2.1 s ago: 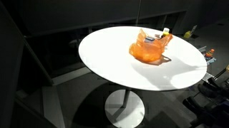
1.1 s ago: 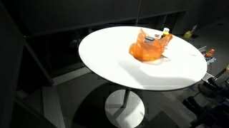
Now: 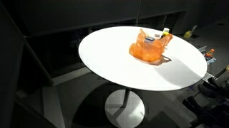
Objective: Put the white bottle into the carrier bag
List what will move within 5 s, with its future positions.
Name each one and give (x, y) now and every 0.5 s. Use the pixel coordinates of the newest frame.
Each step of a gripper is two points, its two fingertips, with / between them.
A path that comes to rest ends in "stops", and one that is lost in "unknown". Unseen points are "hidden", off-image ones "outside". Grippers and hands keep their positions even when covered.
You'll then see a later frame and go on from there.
white bottle: (164, 36) (164, 36) (164, 36) (164, 36) (164, 36) (164, 36) (164, 35) (165, 35) (163, 28) (159, 19) (154, 16)
gripper: outside outside outside (193, 7)/(179, 6) (180, 19)/(168, 19) (175, 27)/(163, 28) (172, 31)/(161, 31) (168, 31)/(164, 31) (166, 25)/(162, 25) (163, 13)/(159, 13) (157, 9)/(153, 9)

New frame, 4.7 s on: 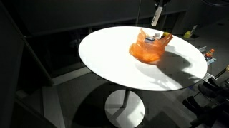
white bottle: (157, 16) (153, 16) (154, 21) (155, 25) (155, 29) (155, 30) (154, 32) (152, 35) (149, 37) (147, 39) (145, 41)
gripper: (161, 10)/(156, 10) (157, 10)/(152, 10) (158, 14)/(153, 14) (159, 19)/(154, 19) (158, 21)/(154, 21) (157, 24)/(153, 24) (157, 25)/(153, 25) (154, 28)/(150, 28) (152, 29)/(148, 30) (150, 29)/(146, 30) (147, 32)/(143, 33)

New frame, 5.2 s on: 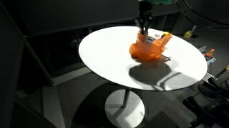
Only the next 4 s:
gripper: (146, 34)/(142, 35) (144, 35)/(141, 36) (144, 36)/(141, 37) (149, 33)/(139, 35) (155, 24)/(144, 25) (164, 11)/(151, 11) (169, 7)/(156, 8) (182, 3)/(167, 4) (188, 3)/(172, 5)

